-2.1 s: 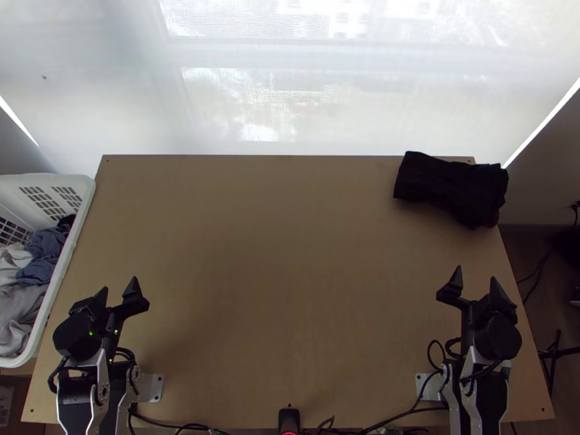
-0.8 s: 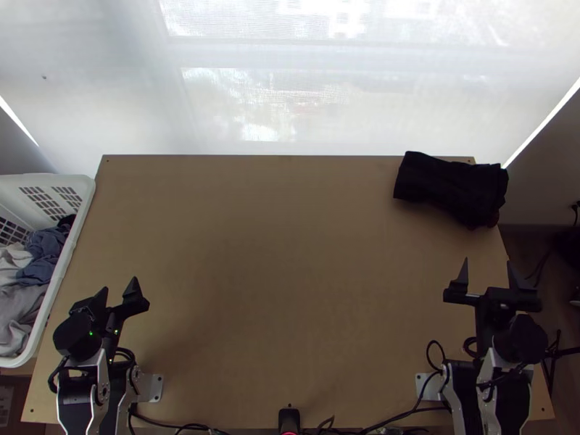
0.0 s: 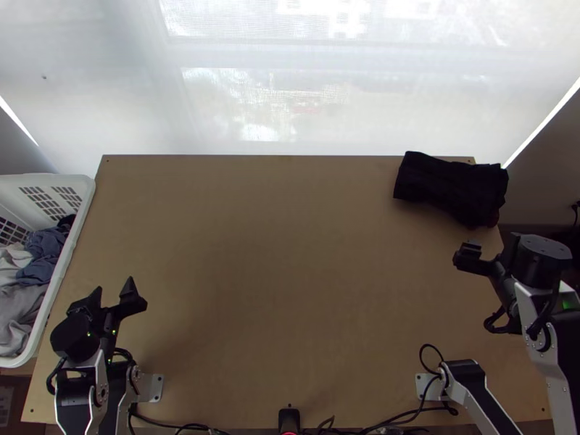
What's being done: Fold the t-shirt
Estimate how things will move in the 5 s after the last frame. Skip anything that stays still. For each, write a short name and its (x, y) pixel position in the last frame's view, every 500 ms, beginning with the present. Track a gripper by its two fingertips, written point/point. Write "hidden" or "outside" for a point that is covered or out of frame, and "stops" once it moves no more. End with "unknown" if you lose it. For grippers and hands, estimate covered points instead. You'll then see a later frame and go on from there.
grey t-shirt: (14, 317) (14, 317) (14, 317) (14, 317) (14, 317) (14, 318) (14, 314) (11, 295) hidden (109, 198) (227, 248)
robot's left gripper: (102, 288)/(134, 278) (71, 264)/(109, 254) (21, 270)/(53, 245) outside/(18, 246) outside/(15, 271) (1, 330)/(19, 313) outside outside outside (49, 138)/(52, 138) (221, 194)/(223, 196)
robot's right gripper: (465, 239)/(509, 248) (459, 250)/(502, 260) (453, 252)/(496, 262) (451, 245)/(493, 253) (451, 245)/(494, 251) (451, 246)/(493, 252) (446, 249)/(488, 252) (445, 250)/(487, 252) (447, 258)/(491, 259) (457, 266)/(502, 266) (466, 272)/(513, 273)

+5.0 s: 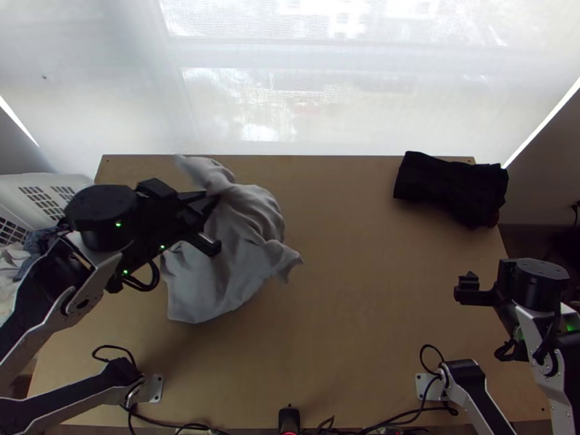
grey t-shirt: (227, 248) (247, 261) (266, 273) (282, 283) stops
robot's left gripper: (221, 194)/(223, 196) (311, 228)/(314, 231) (265, 237)/(288, 264) (192, 295)/(211, 322) (180, 307)/(199, 328) (197, 315)/(197, 315) (193, 300)/(193, 300) (185, 311)/(188, 313) (183, 315)/(188, 319) (185, 318)/(193, 324) (188, 322)/(193, 325)
robot's right gripper: (466, 272)/(513, 273) (475, 273)/(521, 277) (444, 270)/(487, 262) (405, 261)/(441, 242) (395, 261)/(430, 240) (394, 263)/(428, 243) stops

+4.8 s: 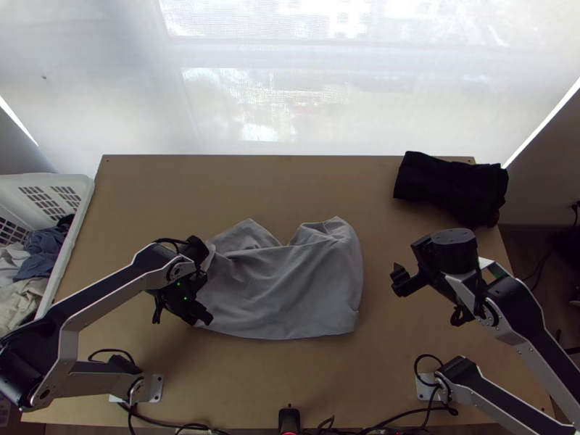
grey t-shirt: (282, 283) (279, 276) (277, 270) (271, 266) (266, 266) (266, 266) (266, 265) (262, 256) (260, 236) (250, 202) (252, 184)
robot's left gripper: (185, 319)/(194, 325) (192, 323)/(192, 323) (172, 270)/(172, 270) (142, 246)/(142, 246) (140, 256)/(140, 256) (137, 261)/(137, 261) (138, 265)/(138, 265) (134, 253)/(134, 253) (109, 201)/(109, 201) (48, 141)/(48, 141) outside
robot's right gripper: (392, 264)/(425, 244) (392, 263)/(426, 243) (387, 264)/(420, 244) (359, 294)/(383, 266) (322, 320)/(337, 288) (310, 331)/(320, 302) (309, 312)/(311, 308) (324, 274)/(324, 274) (355, 210)/(355, 210) (405, 157)/(406, 157) (481, 113)/(481, 113)

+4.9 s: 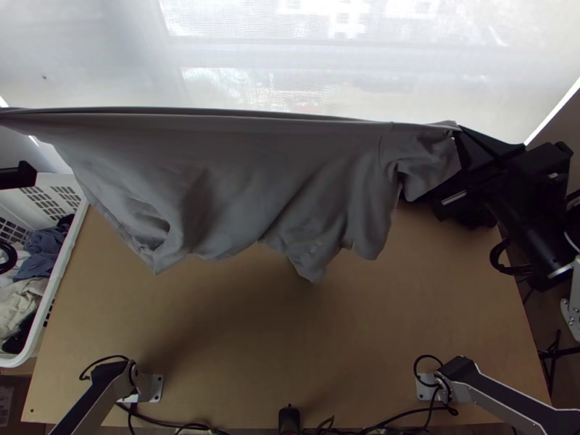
grey t-shirt: (248, 181) (266, 194) (285, 226) (290, 267) (277, 265) (272, 257) (270, 251) (269, 247) stops
robot's left gripper: outside outside outside outside (94, 204)/(94, 204) (143, 171)/(143, 171) (155, 150)/(155, 150) (168, 150)/(168, 150) (175, 156)/(175, 156) (164, 177)/(191, 180) (169, 238)/(195, 240)
robot's right gripper: (464, 120)/(465, 120) (564, 92)/(564, 91) outside outside (446, 174)/(446, 174) (384, 148)/(384, 148) (363, 132)/(363, 132) (350, 138)/(350, 138) (347, 147)/(349, 147) (341, 145)/(369, 138) (351, 149)/(383, 140)

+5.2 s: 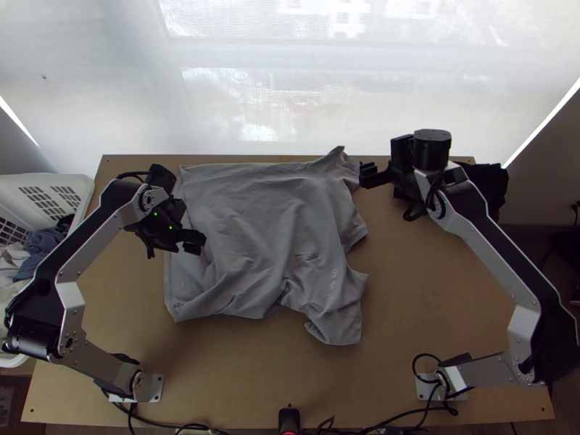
robot's left gripper: (176, 252)/(199, 255) (192, 275)/(208, 279) (200, 285)/(213, 288) (206, 286)/(211, 288) (201, 283)/(201, 283) (167, 274)/(167, 274) (143, 278)/(143, 278) (147, 275)/(147, 275) (151, 275)/(151, 275) (153, 277)/(153, 277) (149, 274)/(157, 273)
robot's right gripper: (357, 160)/(391, 150) (369, 178)/(404, 167) (372, 178)/(407, 168) (375, 178)/(410, 168) (378, 180)/(413, 170) (377, 180)/(412, 171) (363, 198)/(397, 185) (357, 308)/(379, 280) (356, 354)/(367, 317) (345, 360)/(350, 326) (337, 325)/(338, 323)

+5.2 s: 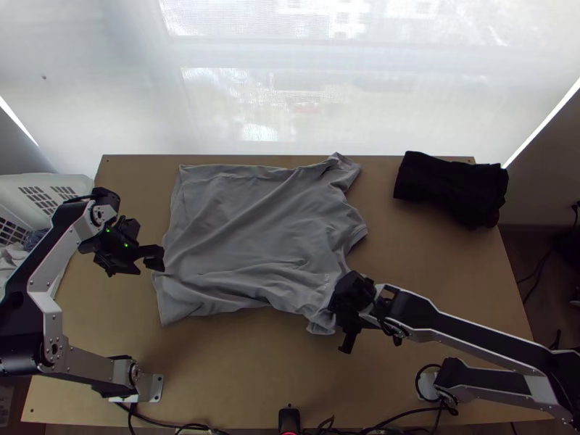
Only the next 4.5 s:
grey t-shirt: (262, 242) (261, 239) (261, 238) (261, 237) (263, 239) (271, 258) (272, 268) (271, 274) stops
robot's left gripper: (139, 274)/(164, 272) (147, 315)/(171, 318) (155, 322)/(173, 328) (167, 310)/(167, 310) (145, 307)/(145, 307) (132, 318)/(132, 318) (142, 328)/(152, 332) (145, 262)/(163, 263) (173, 207)/(192, 205) (183, 207)/(201, 205)
robot's right gripper: (335, 315)/(335, 314) (333, 291)/(333, 290) (337, 280)/(337, 280) (345, 280)/(345, 279) (372, 291)/(372, 290) (389, 332)/(389, 331) (385, 362)/(388, 352) (373, 356)/(388, 325) (373, 336)/(392, 309) (375, 342)/(396, 316)

